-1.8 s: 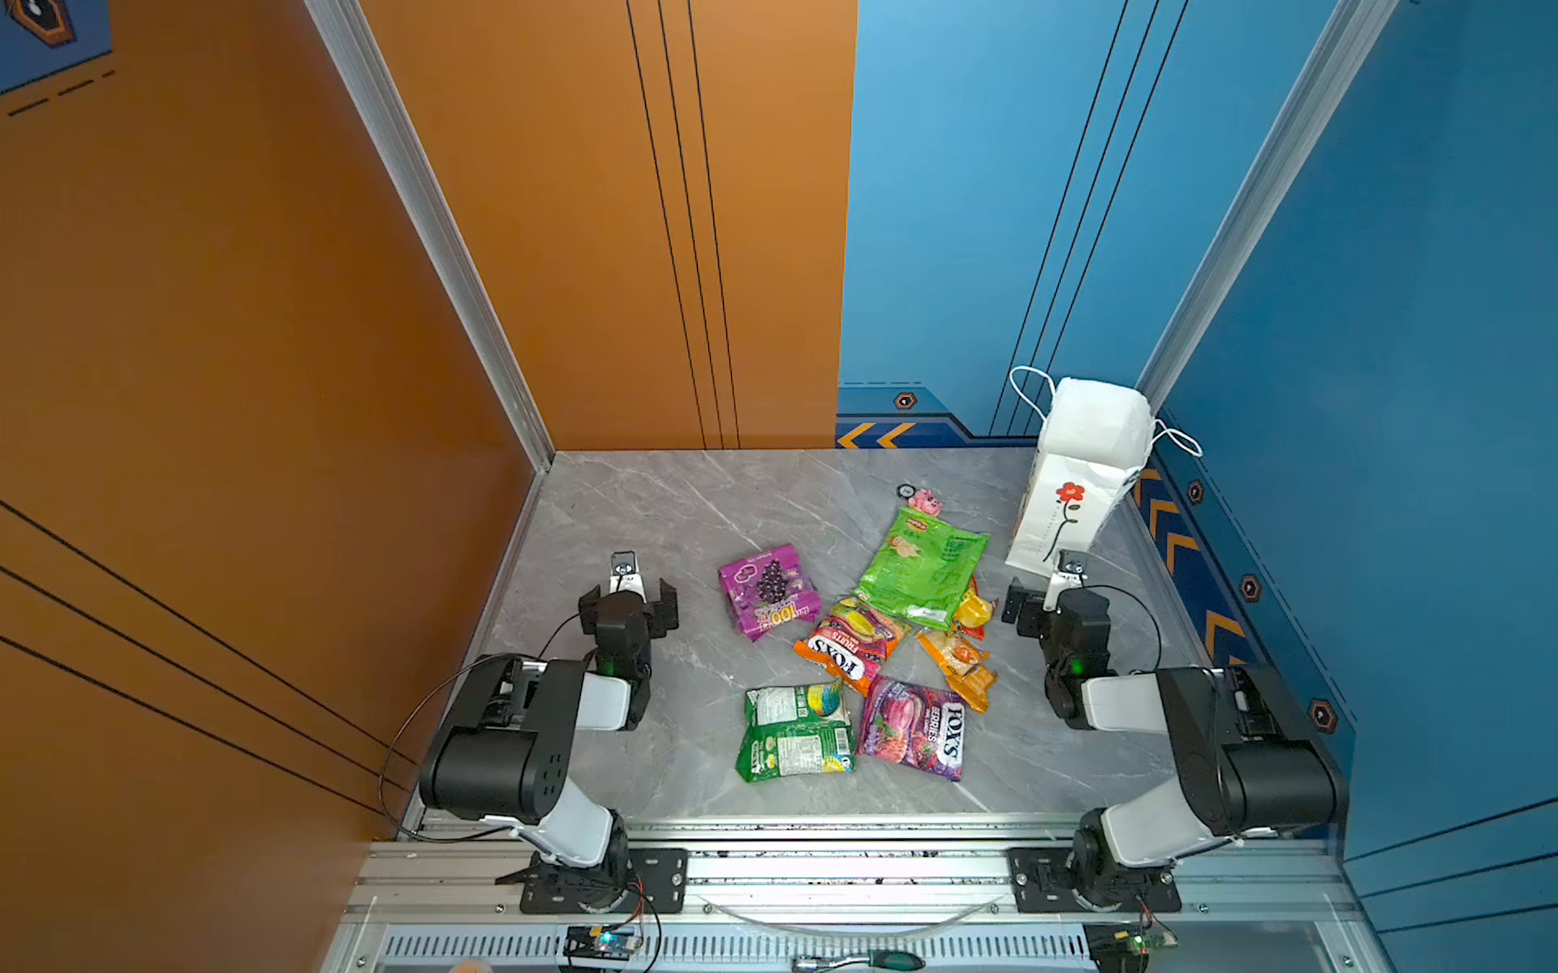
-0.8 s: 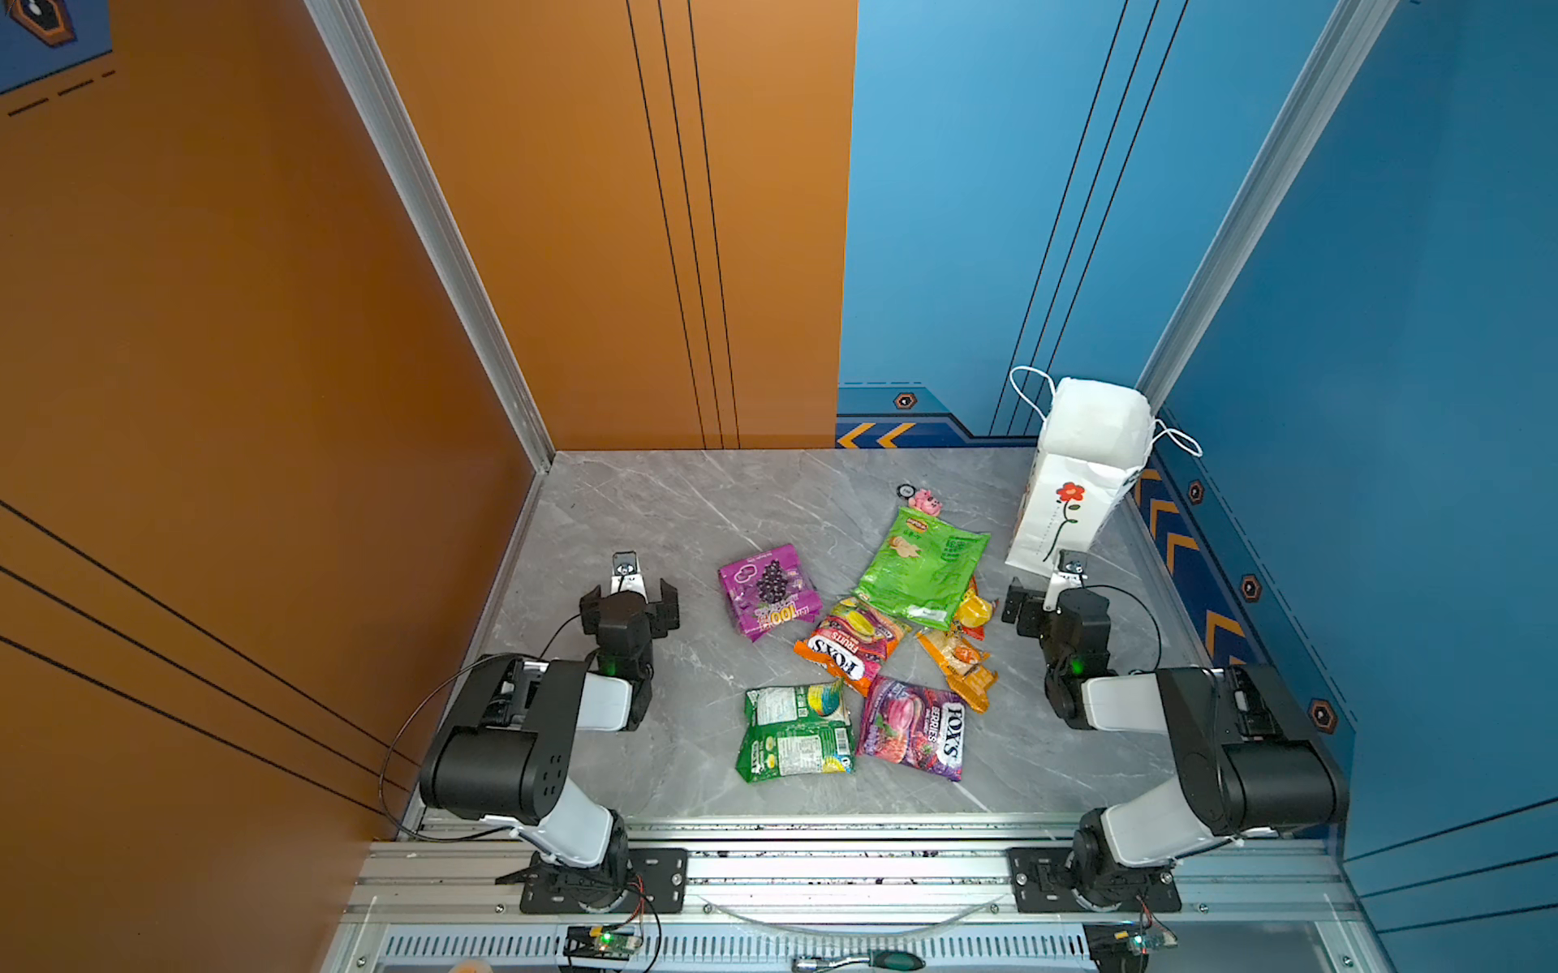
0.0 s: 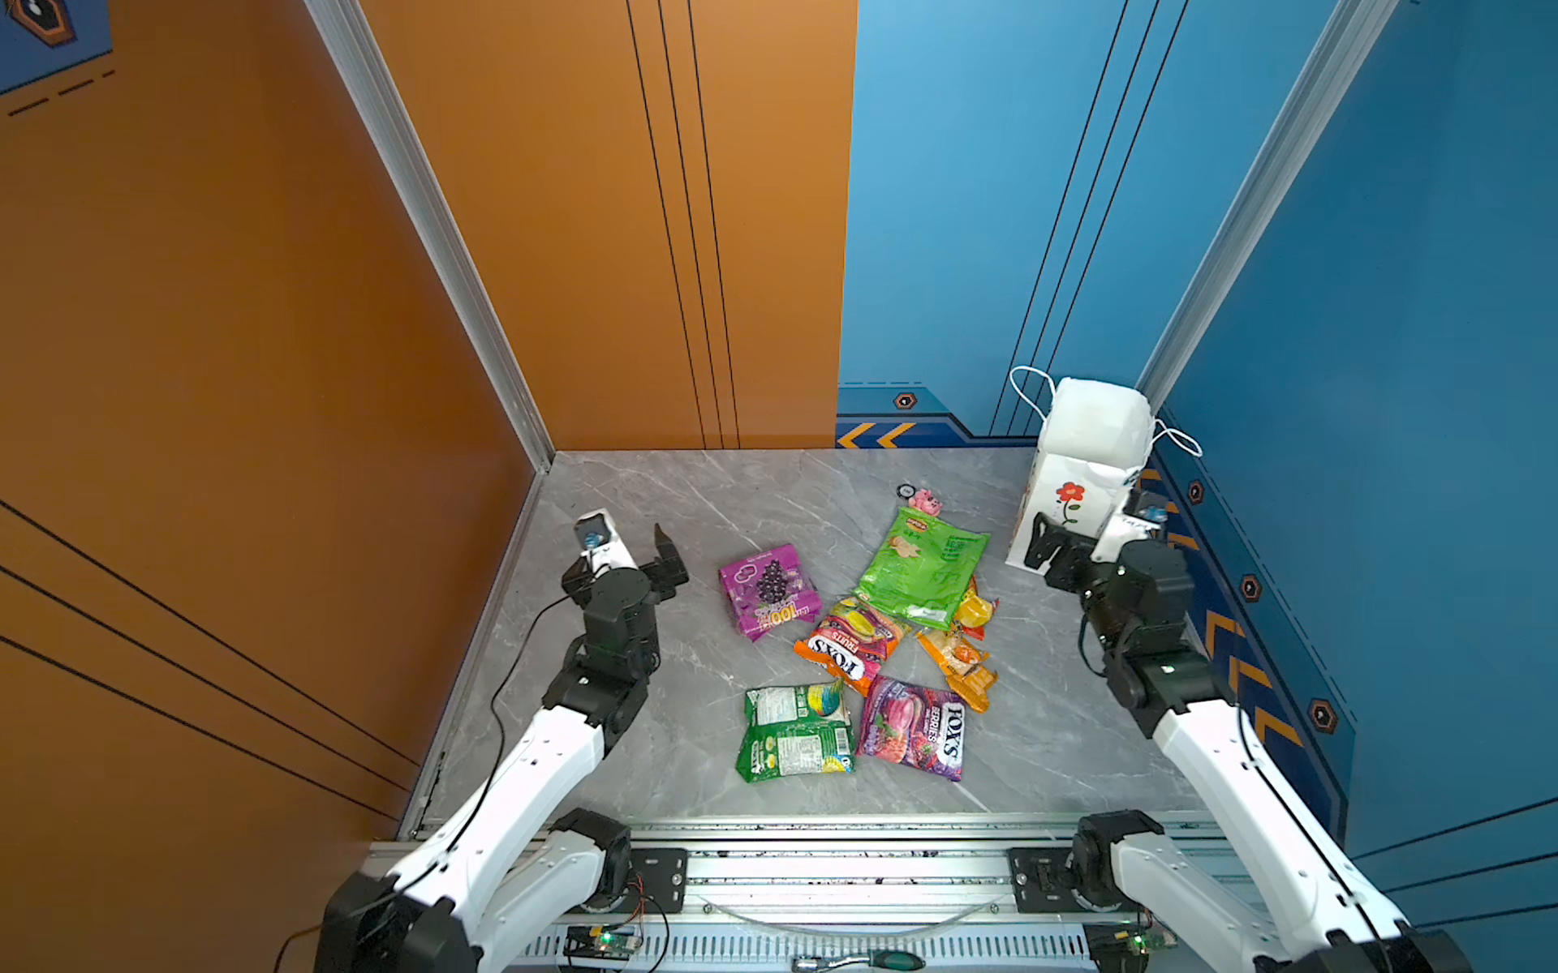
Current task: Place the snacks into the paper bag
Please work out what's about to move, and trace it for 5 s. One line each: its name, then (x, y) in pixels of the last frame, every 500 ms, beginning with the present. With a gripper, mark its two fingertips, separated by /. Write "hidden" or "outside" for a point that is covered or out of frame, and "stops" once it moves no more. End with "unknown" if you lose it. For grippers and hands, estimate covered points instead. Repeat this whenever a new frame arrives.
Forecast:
white paper bag with red flower: (1078, 479) (1078, 479) (1078, 479) (1078, 479) (1080, 484) (1099, 505) (1097, 557) (1088, 596) stops
robot's left gripper: (594, 551)/(659, 530) (670, 580)/(731, 570) (686, 603)/(752, 615) (675, 602)/(742, 613) (668, 605)/(735, 613) (661, 605)/(728, 610) (655, 605)/(722, 609) (681, 585)/(744, 583) (846, 510)/(905, 518) (925, 543)/(974, 560) (954, 556)/(990, 571)
robot's right gripper: (1041, 519)/(1101, 537) (1106, 475)/(1165, 512) (1158, 439)/(1216, 477) (1137, 443)/(1179, 470) (1138, 469)/(1147, 474) (1155, 498)/(1155, 498) (1155, 560)/(1155, 560) (1141, 623)/(1141, 623) stops

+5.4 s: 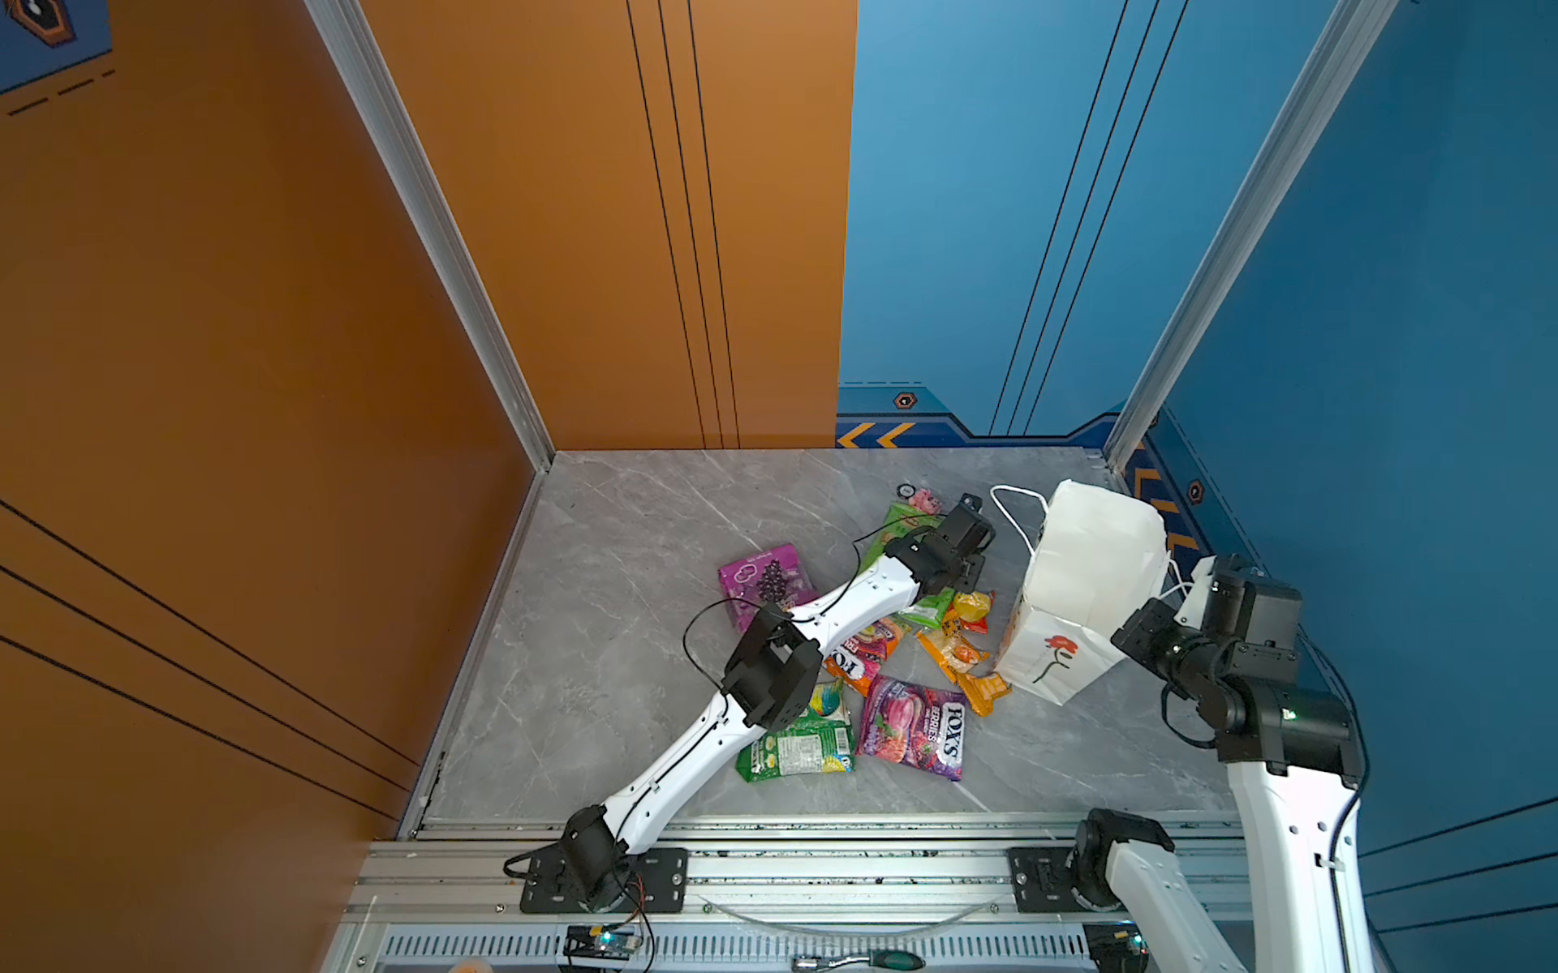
white paper bag with red flower: (1083, 591) (1084, 591) (1086, 591) (1086, 589) (1091, 589) (1099, 589) (1100, 589) (1097, 589) (1081, 589) (1058, 574) (1044, 562)
large light green chip bag: (910, 567) (881, 567) (850, 569) (869, 589) (868, 587) (860, 584) (858, 582) (859, 579) hidden (888, 513) (898, 443)
robot's left gripper: (952, 558)/(970, 565) (929, 576)/(929, 576) (859, 600)/(859, 601) (856, 617)/(869, 629) (904, 588)/(936, 612) (906, 608)/(937, 636) (896, 620)/(916, 645) (898, 625)/(899, 626) (874, 563)/(875, 563) (865, 495)/(866, 495) (858, 420)/(859, 420)
robot's right gripper: (1131, 622)/(1131, 622) (1133, 624)/(1133, 624) (1133, 622)/(1133, 622) (1132, 620)/(1132, 620) (1137, 620)/(1137, 620) (1144, 621)/(1144, 621) (1144, 622)/(1144, 622) (1144, 621)/(1144, 621) (1128, 619)/(1128, 619) (1105, 593)/(1105, 593) (1091, 571)/(1091, 571)

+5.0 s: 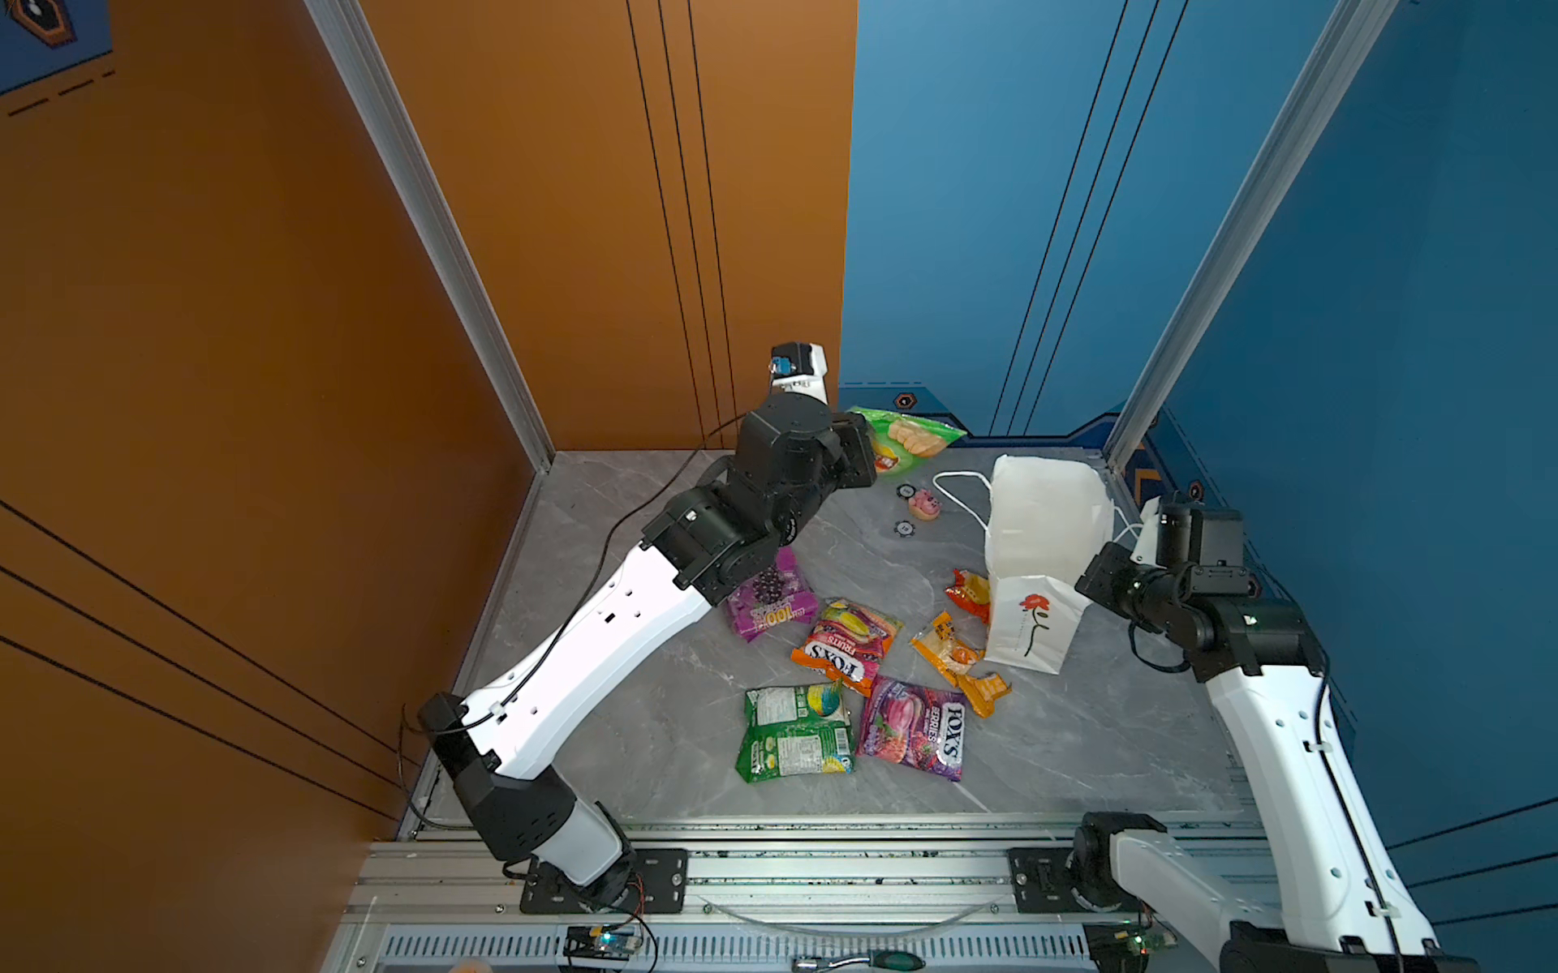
large light green chip bag: (898, 443) (1007, 431) (1040, 480) (1038, 525) (1027, 537) (1007, 561) (995, 579) (1010, 573) (1026, 563) stops
robot's left gripper: (858, 420)/(859, 420) (955, 385)/(956, 386) (1021, 436)/(1021, 436) (1020, 483)/(1021, 483) (1024, 491)/(1025, 491) (1012, 503)/(1013, 504) (983, 480)/(1004, 494) (897, 482)/(935, 498) (737, 547)/(781, 548) (758, 591)/(799, 626) (762, 600)/(780, 629)

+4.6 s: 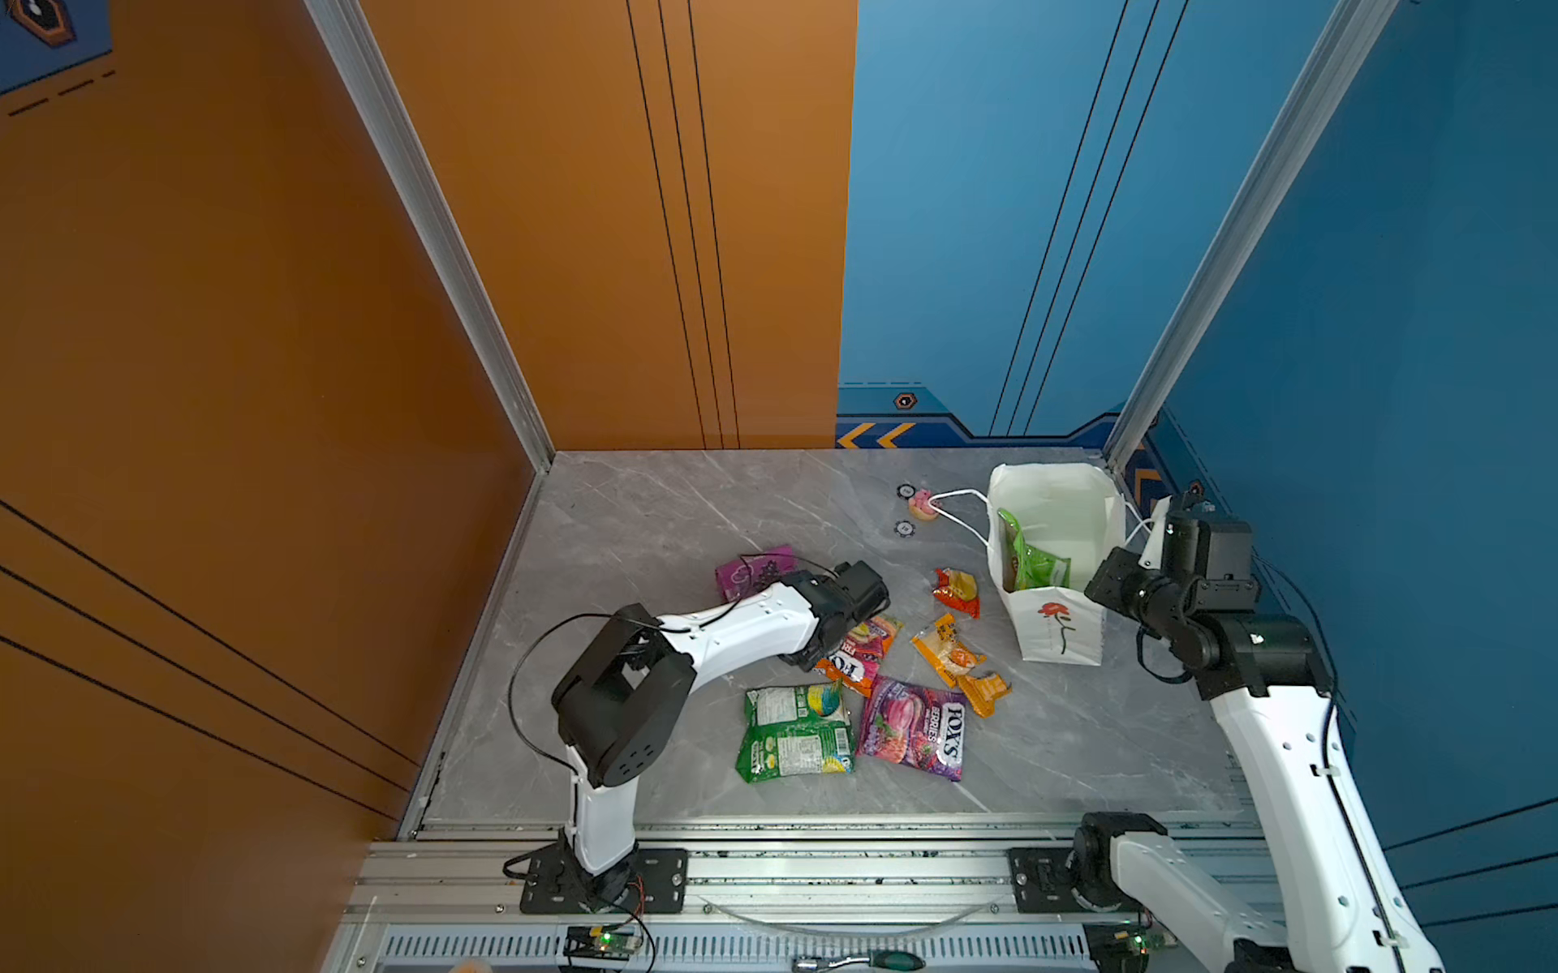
white paper bag with red flower: (1054, 559) (1054, 559) (1054, 559) (1053, 559) (1052, 559) (1044, 559) (1035, 559) stops
large light green chip bag: (1035, 562) (1035, 562) (1035, 562) (1033, 562) (1032, 562) (1027, 562) (1018, 568) stops
purple grape candy bag: (767, 589) (764, 587) (761, 585) hidden (755, 586) (760, 563) (816, 501) (902, 457) (976, 478) (1003, 504) (1016, 513)
robot's left gripper: (761, 600)/(795, 638) (761, 602)/(776, 626) (762, 601)/(765, 605) (762, 593)/(762, 593) (740, 587)/(741, 587) (748, 573)/(749, 572) (799, 526)/(800, 526) (891, 460)/(892, 459) (965, 493)/(966, 493) (993, 515)/(994, 515) (1009, 514)/(1010, 514)
robot's right gripper: (1108, 570)/(1108, 570) (1106, 570)/(1106, 570) (1106, 570)/(1106, 570) (1105, 570)/(1105, 570) (1103, 570)/(1103, 570) (1098, 571)/(1098, 571) (1088, 571)/(1088, 571) (1088, 558)/(1088, 558) (1079, 557)/(1079, 557) (1069, 552)/(1069, 552) (1064, 551)/(1064, 551)

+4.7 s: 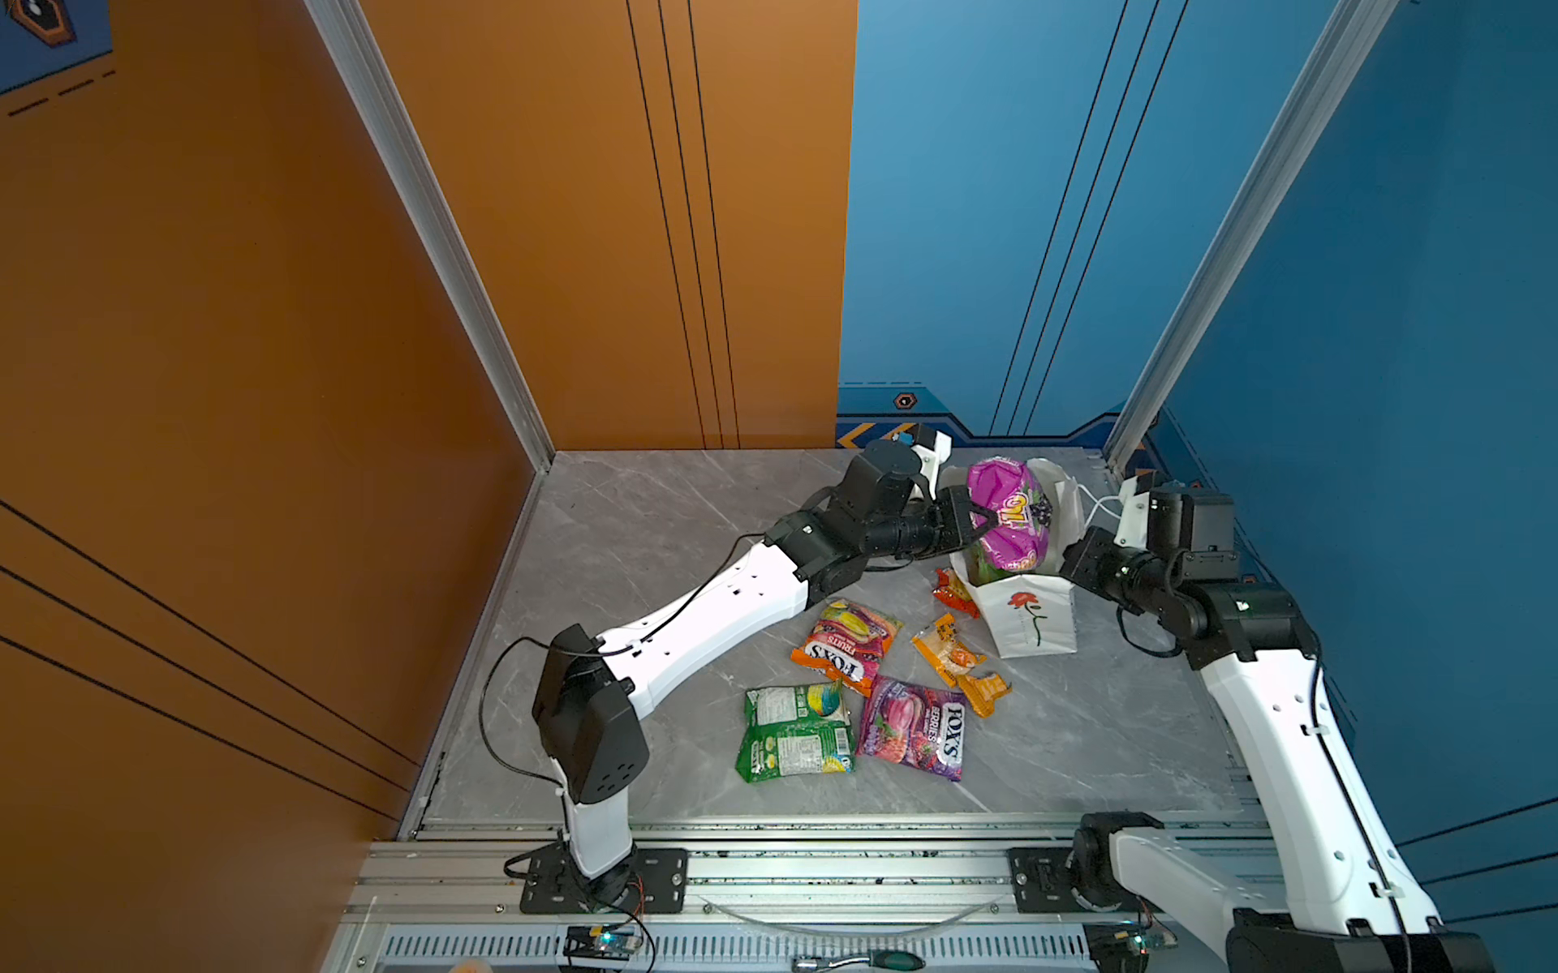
purple grape candy bag: (1008, 513) (1021, 513) (1034, 513) (1044, 514) (1044, 518) (1044, 581) stops
robot's left gripper: (997, 519)/(997, 519) (1014, 518)/(1015, 518) (1027, 509)/(1027, 509) (1041, 515)/(1042, 515) (1041, 519)/(1041, 519) (1029, 513)/(1044, 509) (996, 492)/(1027, 489) (881, 516)/(919, 516) (783, 628)/(824, 615) (804, 676)/(842, 656) (832, 651)/(846, 645)

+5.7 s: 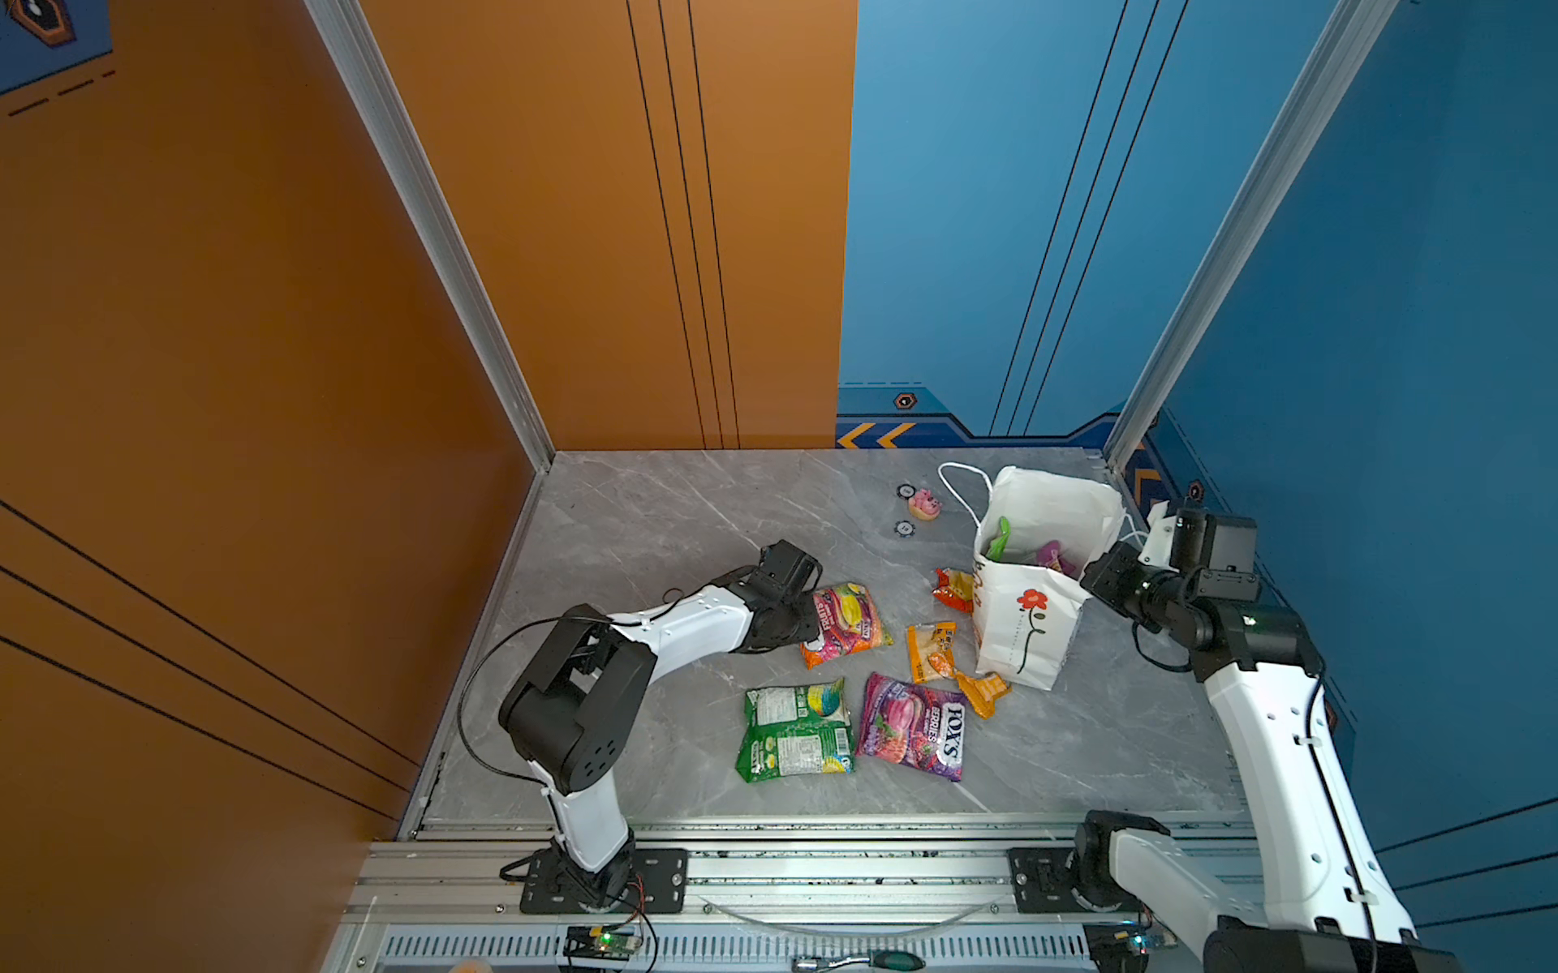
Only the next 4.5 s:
orange and pink Fox's candy bag: (842, 623) (842, 620) (831, 620) (802, 595) (794, 548) (856, 472) (963, 469) (1014, 493) (1032, 521) (1042, 530)
robot's left gripper: (793, 629)/(809, 626) (805, 630)/(818, 627) (797, 632)/(799, 632) (775, 609)/(776, 609) (774, 551)/(775, 551) (818, 472)/(819, 473) (935, 472)/(936, 472) (990, 485)/(990, 486) (1006, 511)/(1006, 511) (1013, 523)/(1014, 523)

